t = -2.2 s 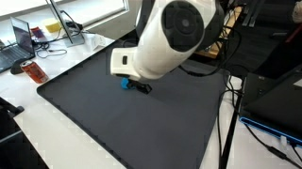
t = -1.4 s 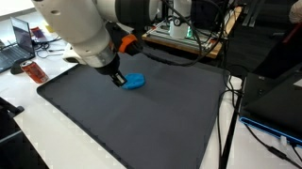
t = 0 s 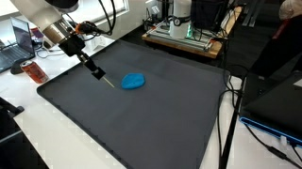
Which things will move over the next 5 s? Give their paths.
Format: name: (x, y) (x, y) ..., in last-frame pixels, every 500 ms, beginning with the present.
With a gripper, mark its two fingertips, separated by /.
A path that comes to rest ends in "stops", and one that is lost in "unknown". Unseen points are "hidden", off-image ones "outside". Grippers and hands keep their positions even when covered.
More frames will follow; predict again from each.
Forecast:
thin wooden stick: (108, 82) (111, 78) (113, 74) (116, 71) (118, 69) (121, 66) (123, 64) (126, 64) (130, 63) (134, 62) (137, 62)
gripper: (101, 75)/(102, 76) (100, 70)/(100, 70) (106, 66)/(106, 66) (111, 64)/(111, 64) (114, 61)/(114, 61) (119, 61)/(119, 60) (120, 57)/(121, 56) (123, 56)/(124, 56) (128, 55)/(129, 56) (132, 52)/(134, 52) (133, 52)/(135, 53)

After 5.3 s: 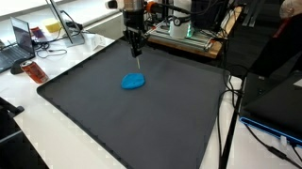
thin wooden stick: (138, 62) (138, 68) (138, 75) (137, 77) (137, 77) (136, 76) (136, 76) (135, 74) (134, 71) (134, 69) (133, 67)
gripper: (136, 54)/(137, 55) (136, 61)/(138, 62) (136, 68)/(138, 69) (135, 70)/(137, 71) (135, 70)/(137, 71) (134, 69)/(136, 71) (134, 69)/(135, 70) (133, 68)/(135, 69) (132, 63)/(133, 64) (130, 59)/(132, 60) (131, 57)/(133, 59)

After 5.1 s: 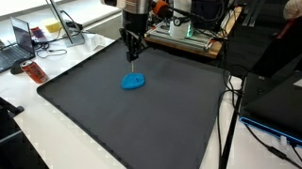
thin wooden stick: (133, 66) (133, 71) (132, 76) (134, 78) (137, 81) (139, 84) hidden hidden hidden hidden (127, 78)
gripper: (131, 58)/(133, 59) (133, 63)/(135, 65) (132, 68)/(134, 70) (134, 69)/(136, 71) (140, 76)/(142, 78) (143, 80)/(145, 82) (145, 80)/(146, 83) (146, 81)/(148, 83) (143, 79)/(144, 81) (132, 77)/(133, 79) (122, 70)/(124, 72)

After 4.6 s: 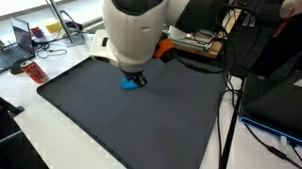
thin wooden stick: hidden (127, 78) (119, 77) (113, 76) (111, 76) (114, 72) (119, 68) (122, 66) (125, 67) (128, 67) (129, 65)
gripper: (130, 75)/(132, 78) (121, 69)/(122, 72) (113, 70)/(114, 72) (106, 70)/(107, 72) (105, 69)/(106, 71) (109, 64)/(110, 65) (115, 59)/(116, 60) (118, 58)/(118, 59) (122, 60)/(123, 60) (125, 58)/(126, 59) (127, 58)/(128, 58)

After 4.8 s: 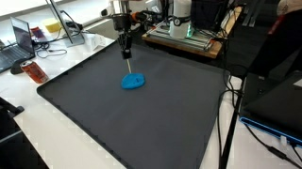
thin wooden stick: (129, 66) (129, 65) (132, 62) (136, 64) (140, 65) (141, 64) (143, 65) (142, 65) (140, 64) (136, 65) (132, 67)
gripper: (127, 58)/(128, 58) (128, 57)/(129, 57) (131, 54)/(133, 54) (137, 55)/(139, 56) (141, 57)/(142, 58) (142, 56)/(144, 57) (144, 57)/(146, 58) (144, 56)/(146, 58) (142, 55)/(143, 56) (137, 56)/(139, 57) (132, 59)/(133, 60)

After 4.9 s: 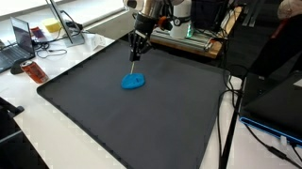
thin wooden stick: (133, 67) (129, 68) (130, 71) (131, 74) (132, 75) (133, 75) (132, 76) (132, 77) (132, 77) (132, 76) (131, 73)
gripper: (134, 59)/(135, 60) (128, 60)/(130, 61) (129, 63)/(131, 64) (131, 66)/(133, 67) (132, 67)/(133, 69) (132, 68)/(133, 69) (131, 68)/(133, 70) (132, 70)/(133, 71) (132, 70)/(133, 72) (131, 70)/(133, 71) (130, 65)/(132, 67)

